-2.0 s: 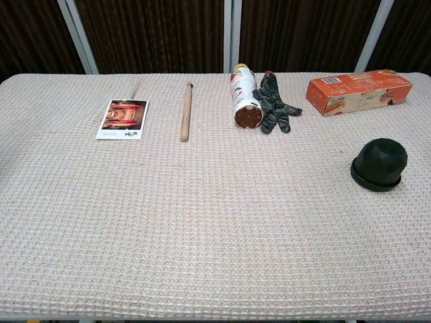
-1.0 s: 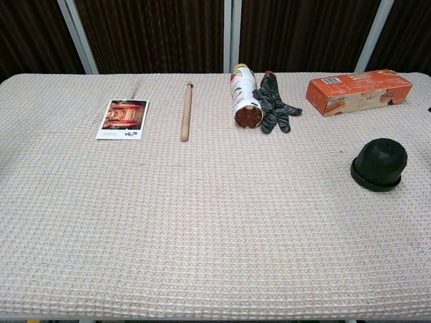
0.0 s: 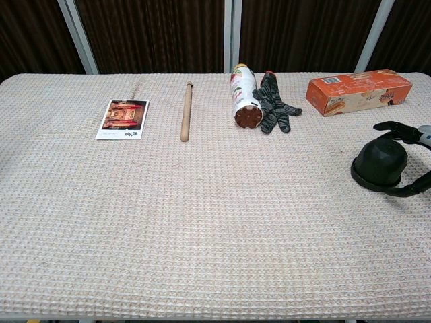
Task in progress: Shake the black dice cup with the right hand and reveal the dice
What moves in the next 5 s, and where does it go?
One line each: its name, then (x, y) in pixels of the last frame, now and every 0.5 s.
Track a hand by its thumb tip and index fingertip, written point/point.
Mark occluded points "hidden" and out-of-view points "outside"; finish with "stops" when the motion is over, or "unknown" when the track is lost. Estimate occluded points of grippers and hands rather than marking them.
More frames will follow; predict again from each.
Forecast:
black dice cup lid: (380, 162) (380, 162) (380, 160) (381, 156) (411, 141) (365, 141) (333, 104) (322, 124) (340, 44) (335, 129) (282, 125)
black dice cup base: (376, 173) (376, 172) (375, 171) (377, 167) (406, 154) (360, 154) (326, 117) (317, 137) (332, 62) (333, 140) (279, 137)
right robot hand: (383, 190)/(373, 127) (379, 190)/(369, 128) (376, 189)/(367, 129) (377, 185)/(367, 130) (407, 171)/(403, 121) (361, 171)/(357, 122) (330, 136)/(325, 83) (322, 155)/(312, 104) (333, 85)/(326, 22) (335, 157)/(324, 109) (283, 155)/(273, 103)

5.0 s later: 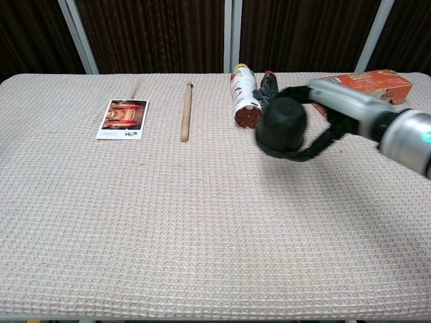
black dice cup lid: (282, 125) (318, 100) (188, 145) (263, 122) (244, 108) (339, 69) (281, 95) (353, 131) (378, 149) (391, 152) (387, 165)
black dice cup base: (279, 137) (316, 112) (188, 157) (262, 134) (243, 120) (336, 83) (280, 108) (351, 142) (375, 159) (387, 162) (383, 175)
right robot hand: (283, 155)/(273, 103) (317, 129)/(309, 80) (192, 177)/(177, 119) (266, 151)/(253, 98) (247, 140)/(230, 82) (339, 102)/(328, 44) (284, 127)/(267, 69) (354, 159)/(341, 111) (376, 175)/(366, 129) (389, 178)/(378, 128) (389, 188)/(373, 119)

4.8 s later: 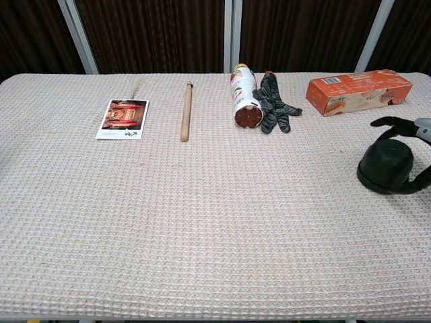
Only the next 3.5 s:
black dice cup lid: (386, 165) (388, 165) (387, 164) (400, 146) (425, 141) (427, 151) (424, 155) (424, 155)
right robot hand: (387, 190)/(370, 124) (393, 184)/(376, 112) (389, 178)/(377, 112) (403, 160)/(396, 91) outside outside outside outside

